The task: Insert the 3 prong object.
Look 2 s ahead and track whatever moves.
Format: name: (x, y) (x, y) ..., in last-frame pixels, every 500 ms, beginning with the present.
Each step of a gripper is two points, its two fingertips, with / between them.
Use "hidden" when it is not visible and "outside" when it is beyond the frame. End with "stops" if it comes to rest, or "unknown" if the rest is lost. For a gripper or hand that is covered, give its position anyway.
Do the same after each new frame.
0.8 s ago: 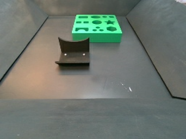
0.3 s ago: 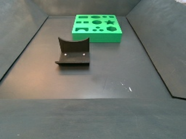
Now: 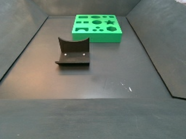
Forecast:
orange three-prong peg: hidden (99, 1) (98, 7) (98, 13) (98, 17)
robot gripper: outside outside (90, 6)/(108, 7) (90, 12)/(107, 13) (91, 17)/(107, 18)

